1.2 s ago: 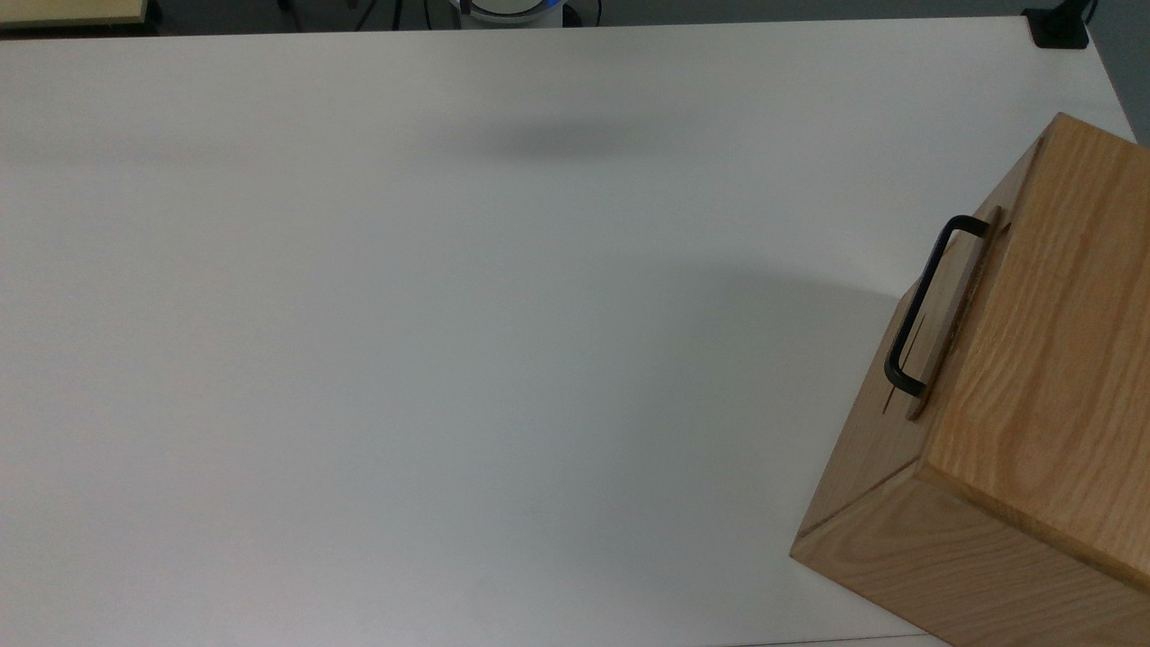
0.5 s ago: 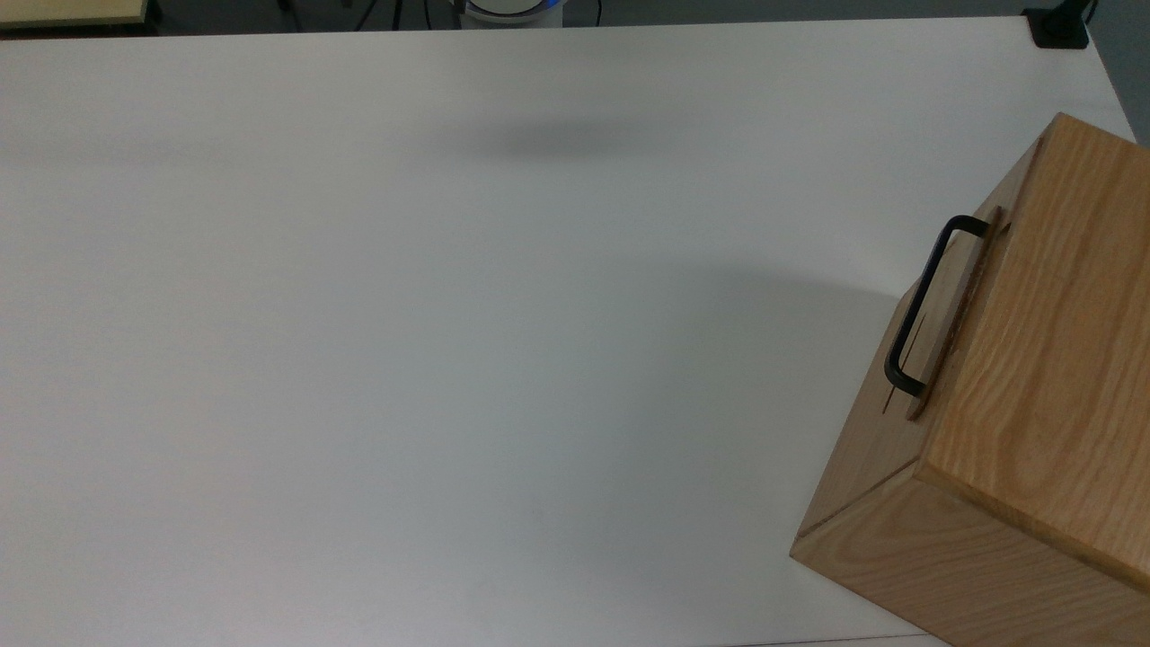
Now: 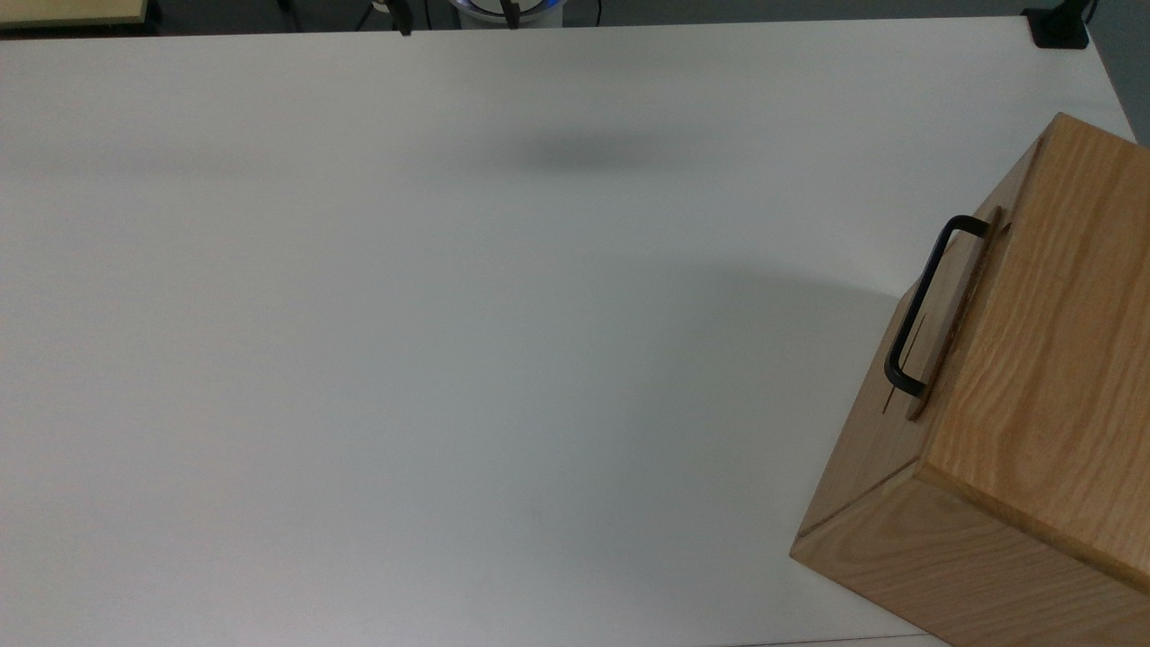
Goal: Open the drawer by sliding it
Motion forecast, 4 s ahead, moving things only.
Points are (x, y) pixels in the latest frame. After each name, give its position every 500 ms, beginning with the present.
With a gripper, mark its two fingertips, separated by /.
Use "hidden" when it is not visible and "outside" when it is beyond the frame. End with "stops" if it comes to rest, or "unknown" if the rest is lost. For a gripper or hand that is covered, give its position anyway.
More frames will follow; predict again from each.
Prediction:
wooden drawer with black handle: (1110, 397) (1110, 397) (1110, 397) (1110, 397) (1114, 400) (1100, 394) (966, 335) (831, 276) (807, 266)
black two-finger gripper: (406, 32)/(514, 25) (518, 109)/(610, 106) (694, 188)/(787, 190) (856, 250)/(951, 259) (920, 288)/(983, 293) (911, 289)/(971, 291) (779, 233)/(832, 233) (638, 172)/(683, 172) (537, 140)/(618, 143)

